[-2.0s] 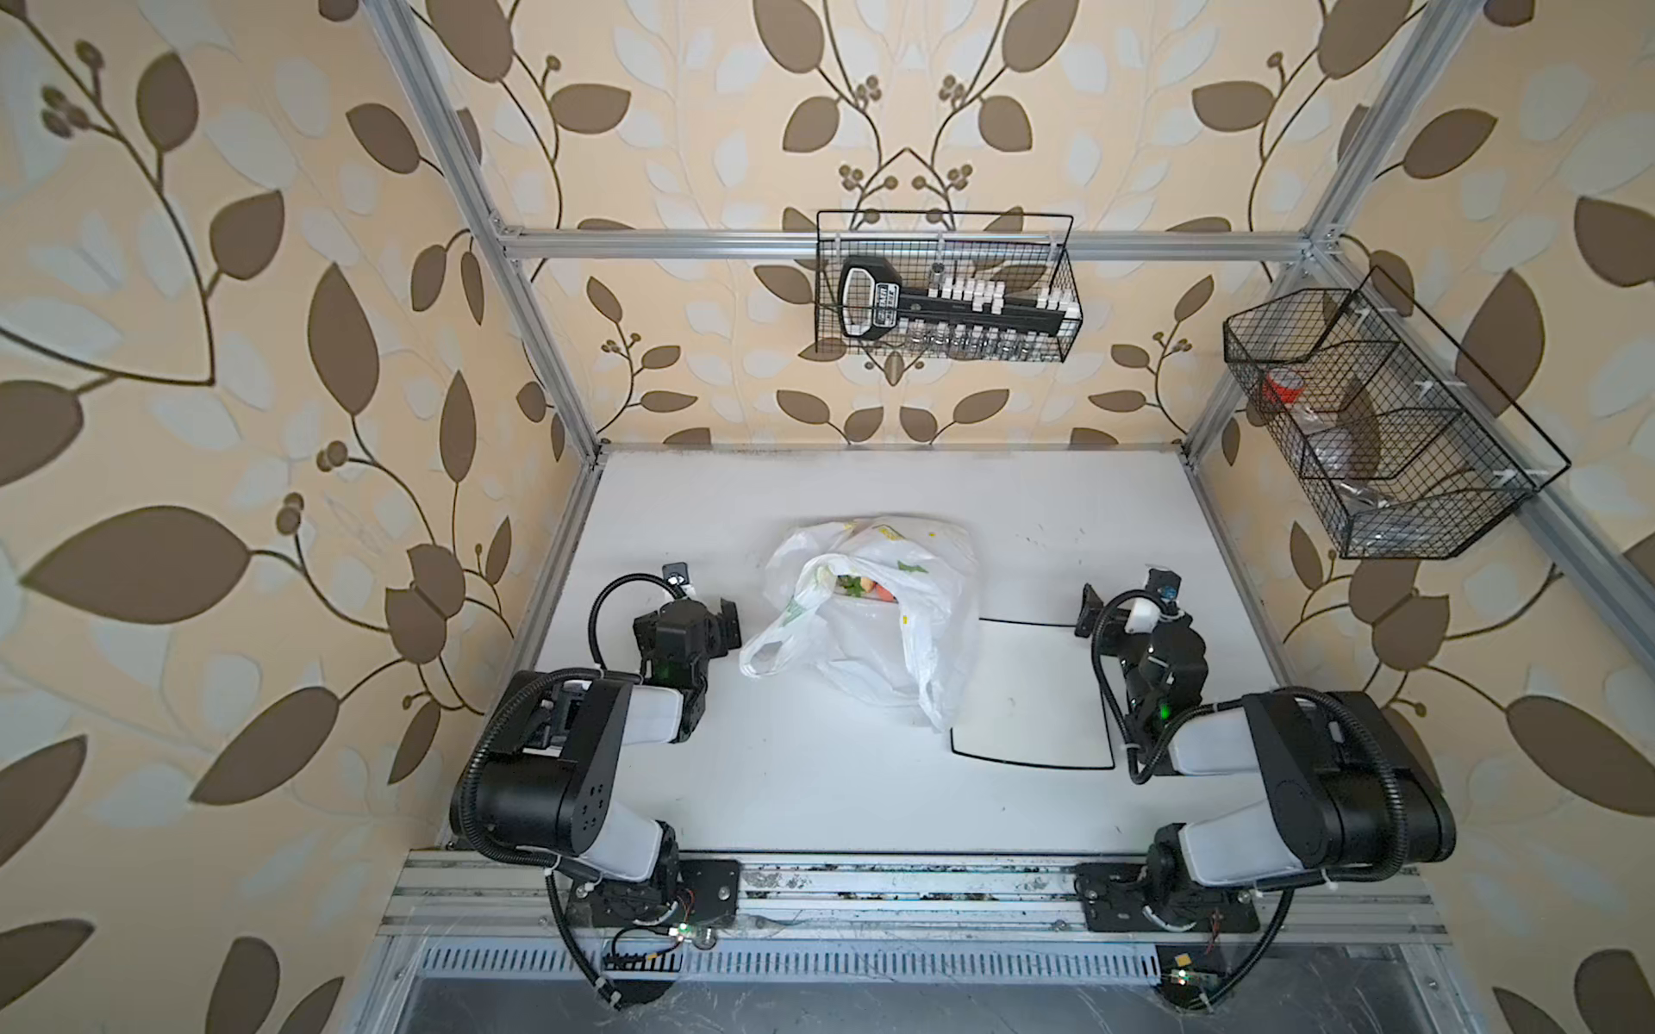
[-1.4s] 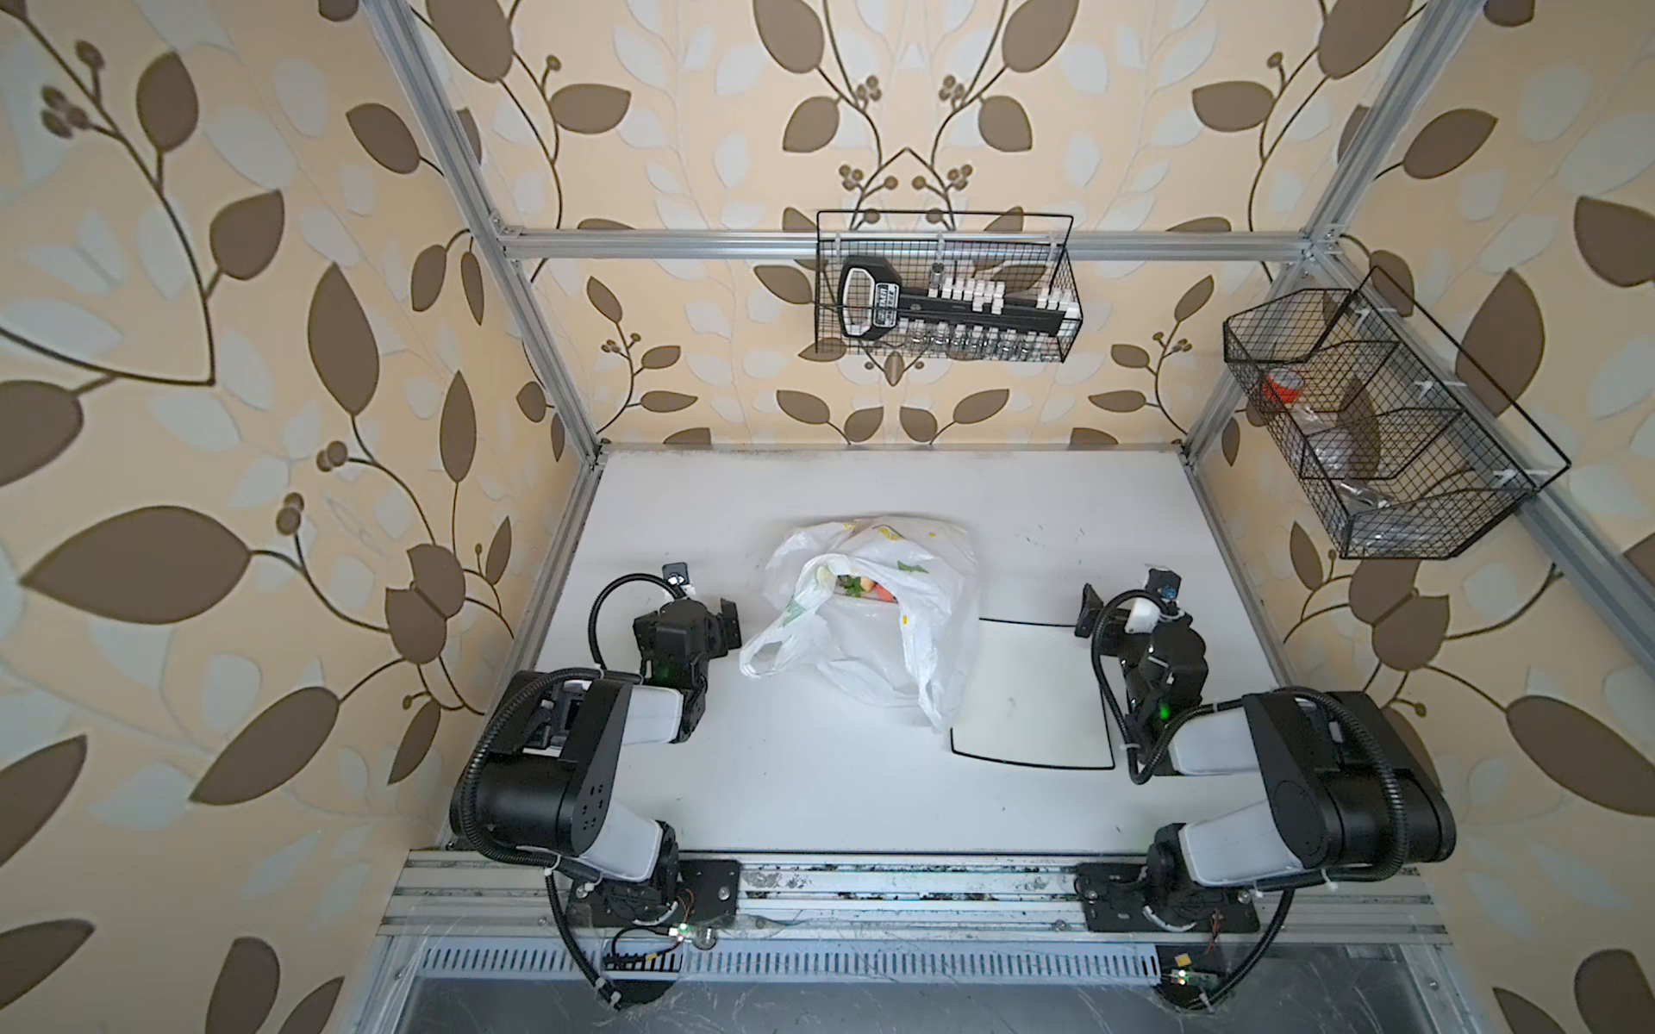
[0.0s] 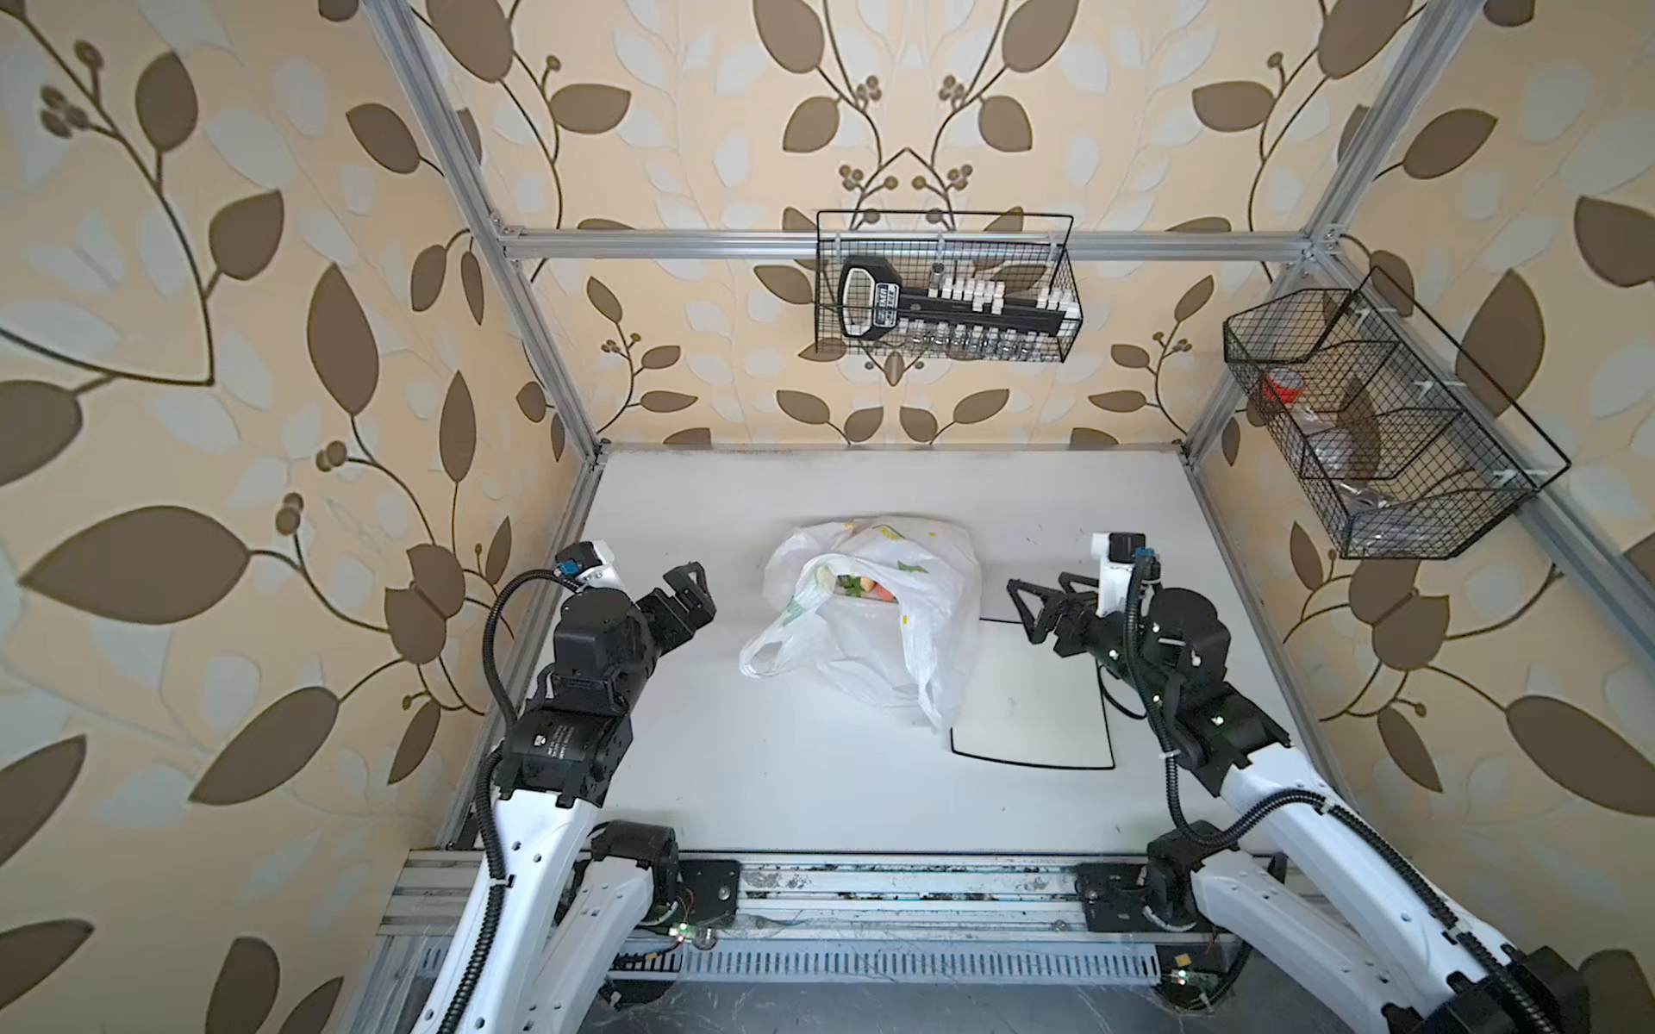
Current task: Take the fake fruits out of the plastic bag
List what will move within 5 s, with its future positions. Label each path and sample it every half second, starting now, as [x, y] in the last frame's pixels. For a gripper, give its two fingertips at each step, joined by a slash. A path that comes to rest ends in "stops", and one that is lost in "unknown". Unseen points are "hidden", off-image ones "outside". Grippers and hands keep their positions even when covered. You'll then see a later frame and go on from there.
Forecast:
robot's left gripper: [639, 604]/[698, 568] [699, 649]/[752, 619] [748, 670]/[809, 655] [761, 667]/[801, 659] [782, 653]/[785, 653] [769, 668]/[772, 668] [795, 667]/[797, 667] [802, 659]/[805, 659] [803, 658]/[805, 658] [797, 661]/[799, 660] [791, 672]/[794, 672]
robot's right gripper: [1010, 585]/[1056, 579] [914, 704]/[955, 664] [912, 695]/[927, 684] [921, 670]/[921, 670] [934, 600]/[934, 600] [914, 540]/[914, 540] [929, 578]/[957, 568] [975, 619]/[1018, 591] [889, 687]/[905, 649] [857, 653]/[871, 632] [865, 630]/[882, 614]

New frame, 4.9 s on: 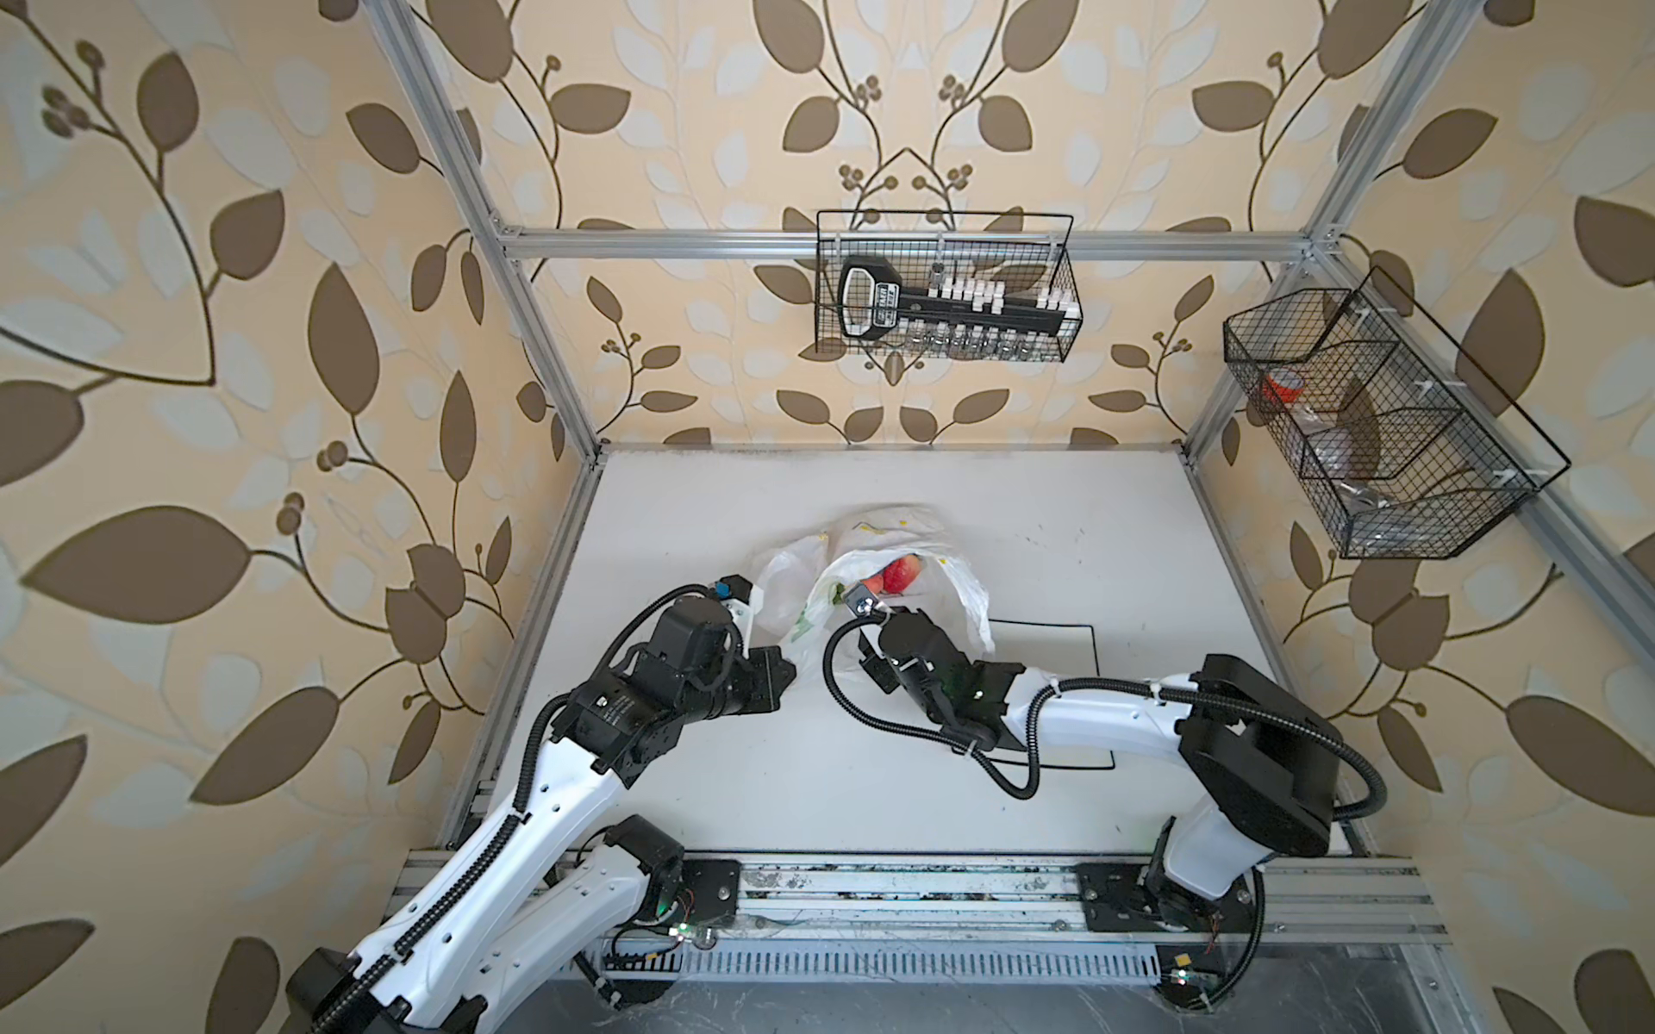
small red fake cherry: [872, 584] [867, 590] hidden [864, 597] [862, 595] [851, 592] hidden hidden [844, 601] [833, 619] [830, 624]
yellow fake fruit: hidden hidden hidden [884, 545] hidden hidden hidden hidden hidden [851, 566] [849, 572]
robot's right gripper: [863, 627]/[881, 611] [876, 628]/[889, 610] [895, 604]/[912, 585] [883, 586]/[910, 582] [883, 553]/[913, 562] [874, 553]/[905, 562] [851, 556]/[885, 564] [860, 556]/[883, 560] [855, 563]/[876, 563] [844, 615]/[865, 609] [852, 630]/[885, 617]

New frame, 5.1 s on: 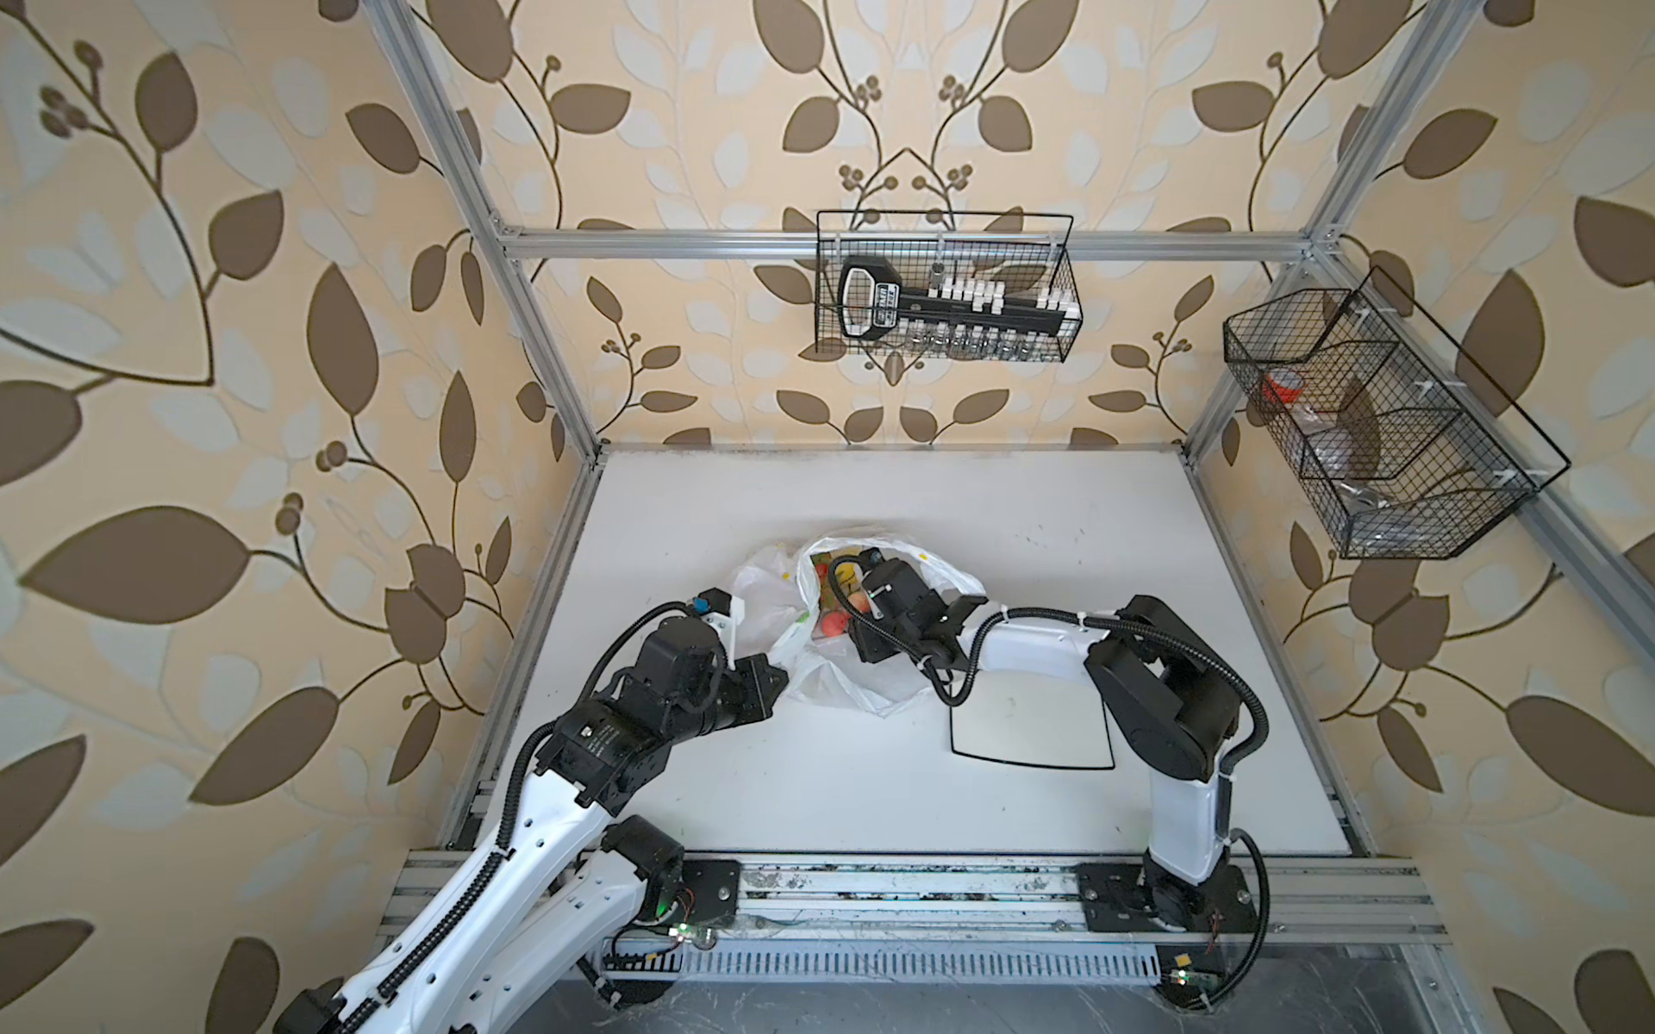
white plastic bag: [846, 623] [842, 626] [838, 626] [838, 630] [838, 647] stops
large fake strawberry: hidden hidden hidden hidden hidden hidden hidden hidden [846, 644] [874, 648] [926, 646]
small red fake cherry: [830, 623] [826, 628] [823, 633] [822, 637] [820, 653] stops
yellow fake fruit: [848, 574] [843, 574] hidden hidden [839, 602] [846, 617] [864, 610] stops
robot's right gripper: [851, 632]/[884, 619] [837, 609]/[871, 595] [829, 608]/[859, 596] [840, 618]/[861, 610] [834, 654]/[854, 643] [835, 672]/[861, 657] [843, 680]/[866, 664] [840, 669]/[859, 656] [837, 661]/[855, 646] [847, 684]/[860, 662] [916, 658]/[930, 635]

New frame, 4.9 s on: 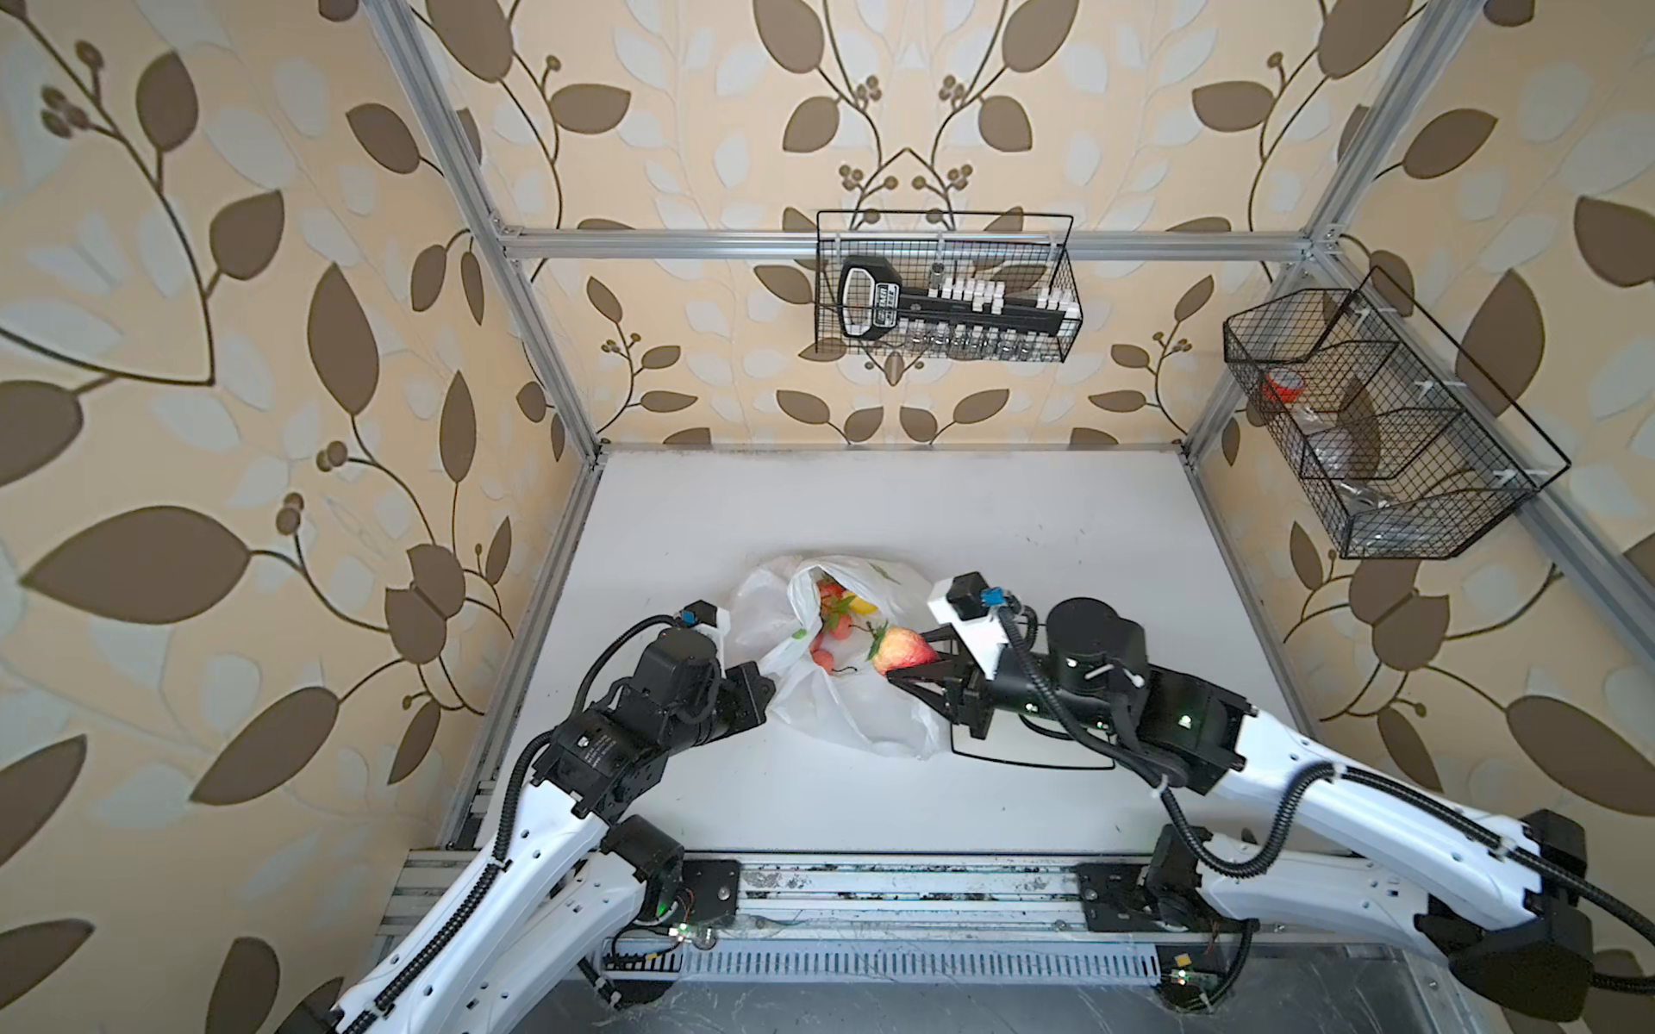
white plastic bag: [835, 651] [835, 651] [838, 657] [840, 657] [840, 657] [840, 657] [839, 657] [833, 657] [833, 657] [812, 638] [799, 634]
large fake strawberry: [902, 651] [1021, 626] [1021, 641] [1003, 641] hidden [1027, 662] [1027, 662] [1027, 662] [1027, 662] hidden hidden
robot's left gripper: [770, 687]/[773, 686] [771, 688]/[774, 687] [769, 699]/[771, 698] [770, 705]/[773, 704] [771, 705]/[774, 704] [771, 704]/[774, 703] [771, 703]/[774, 702] [762, 705]/[764, 705] [750, 719]/[752, 718] stops
robot's right gripper: [890, 673]/[902, 649] [1029, 606]/[1054, 605] [1007, 650]/[1030, 654] [986, 646]/[1007, 650] [984, 648]/[1021, 654] [999, 619]/[1038, 621] [890, 679]/[916, 647] [831, 702]/[852, 684] [836, 638]/[864, 631] [815, 628]/[847, 621] [789, 658]/[822, 644]

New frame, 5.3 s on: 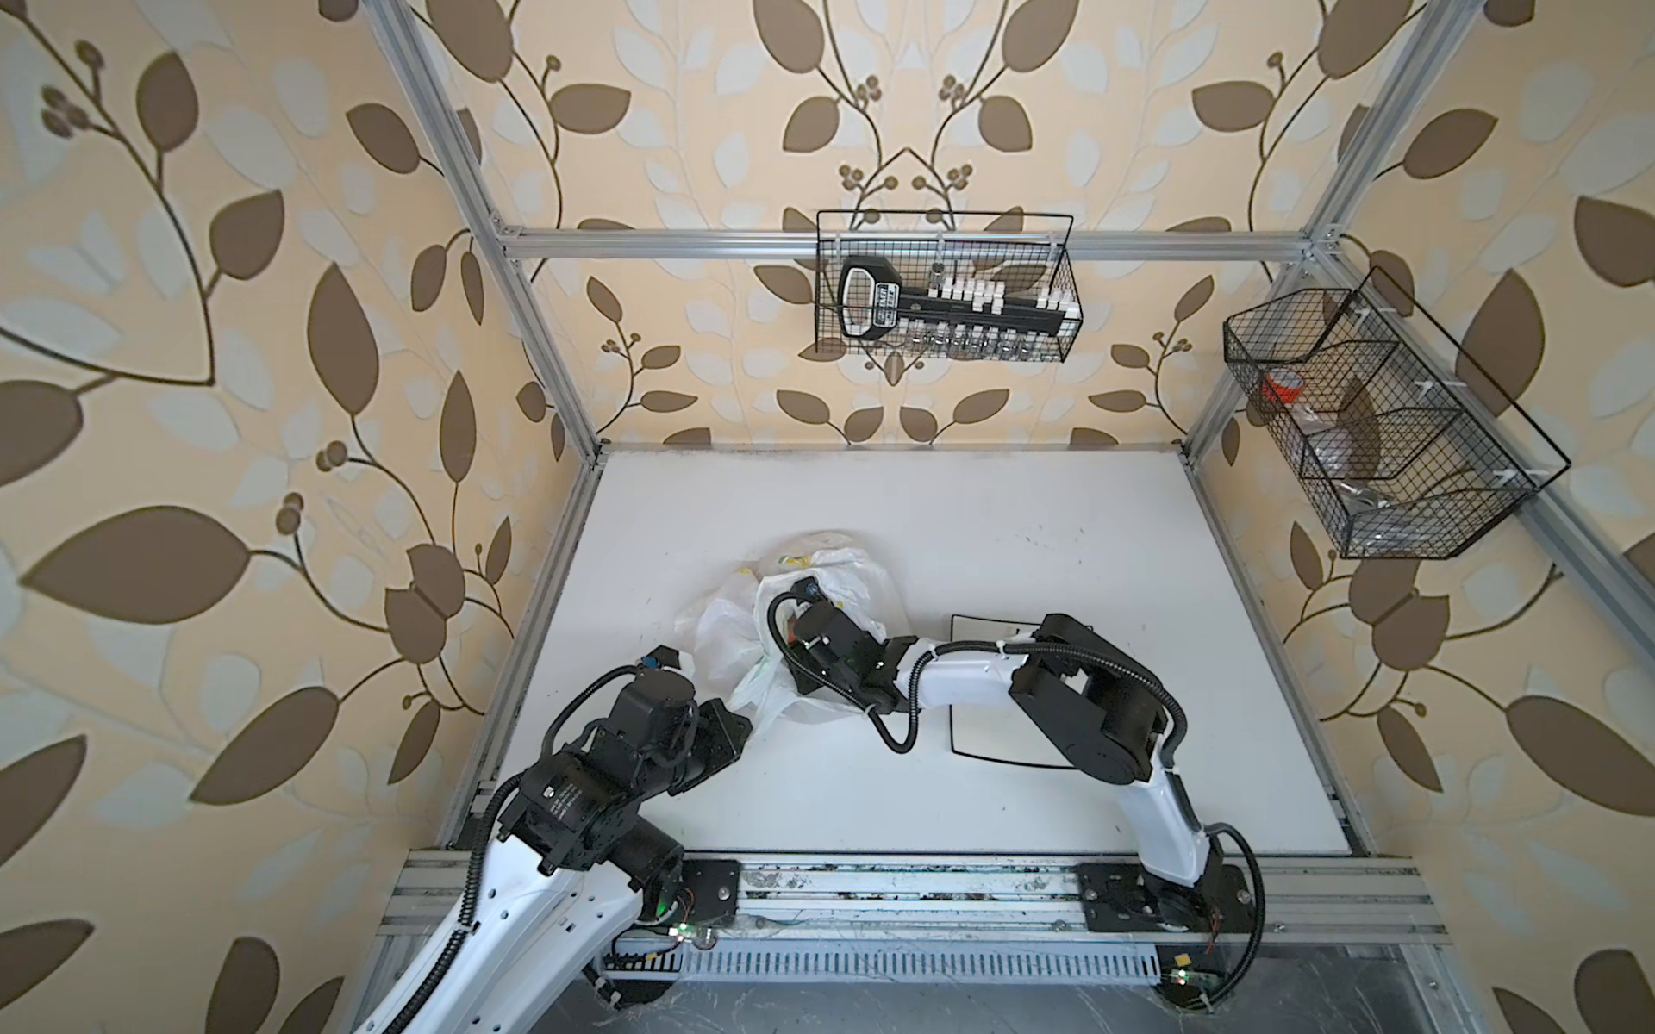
robot's right gripper: [786, 652]/[809, 643] [806, 643]/[823, 635] [825, 653]/[843, 644] [795, 683]/[818, 670] [794, 730]/[812, 707] [794, 692]/[812, 674] [790, 648]/[812, 642] [778, 640]/[804, 636] [765, 640]/[792, 635] [783, 641]/[801, 637] [802, 642]/[819, 638]

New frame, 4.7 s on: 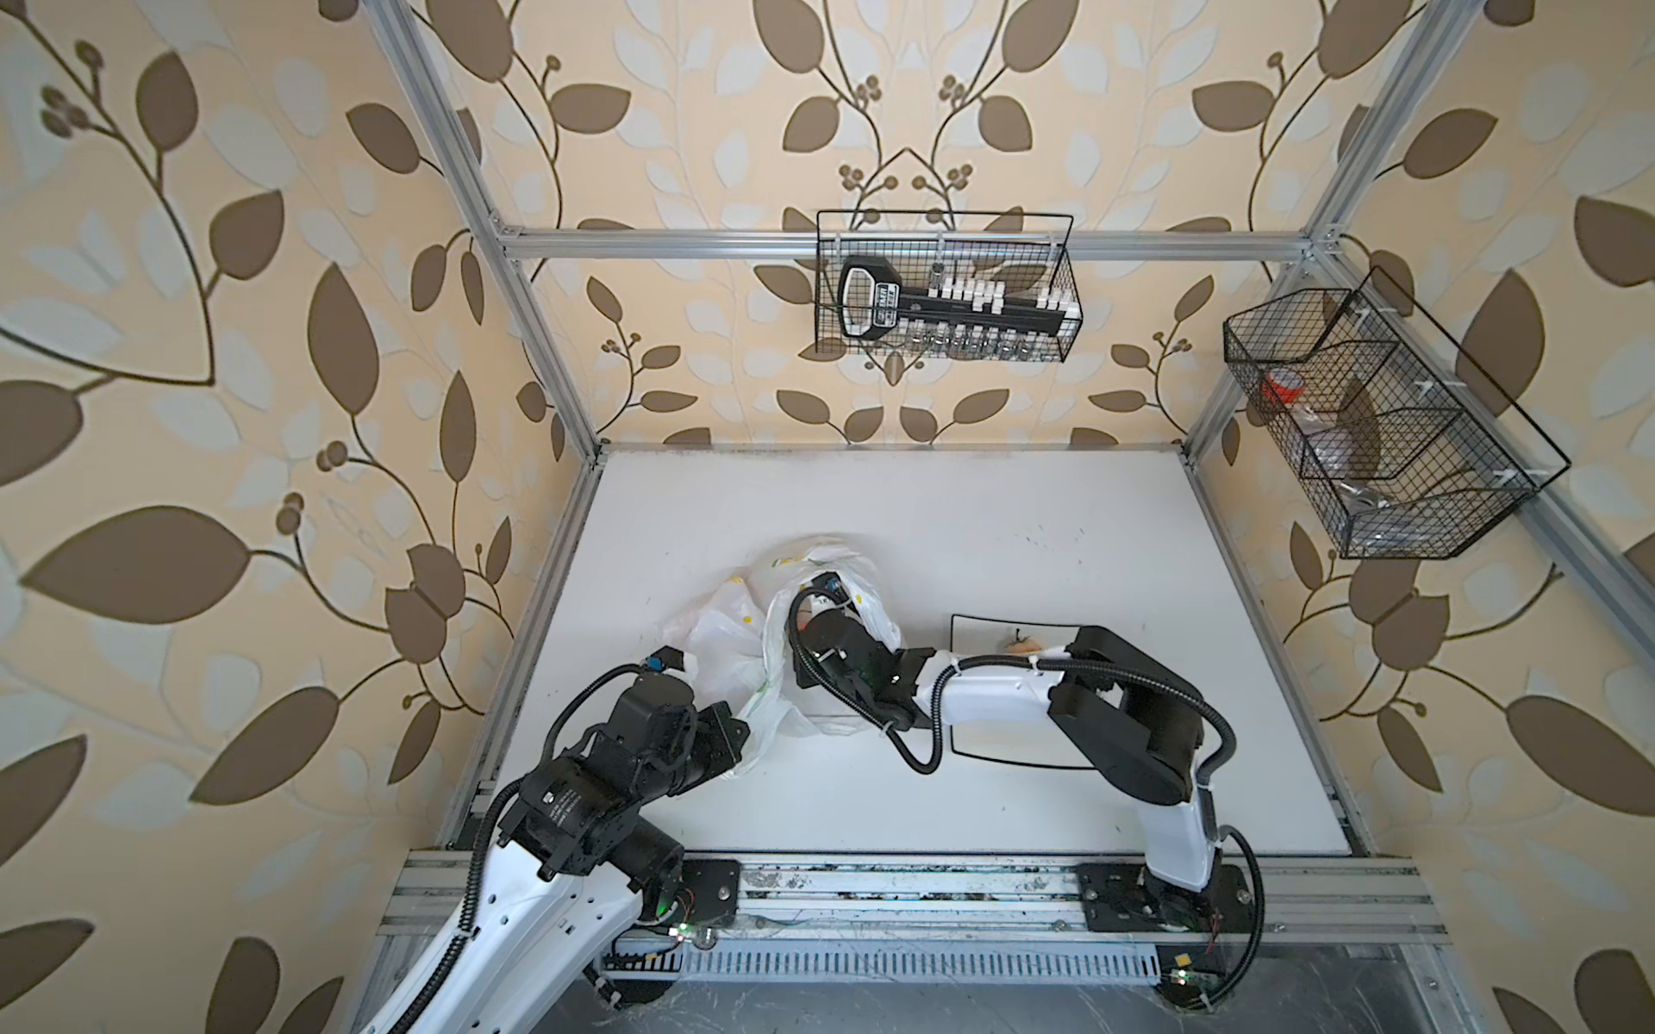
small red fake cherry: hidden [820, 657] [827, 716] [902, 732] [1024, 682] hidden hidden hidden [1027, 703] hidden hidden
robot's right gripper: [793, 636]/[810, 632] [814, 655]/[830, 650] [812, 720]/[824, 708] [879, 743]/[891, 727] [1017, 684]/[1035, 683] [1013, 703]/[1034, 703] [1005, 695]/[1044, 698] [941, 685]/[965, 675] [813, 695]/[829, 679] [818, 670]/[828, 659] [809, 653]/[826, 641]

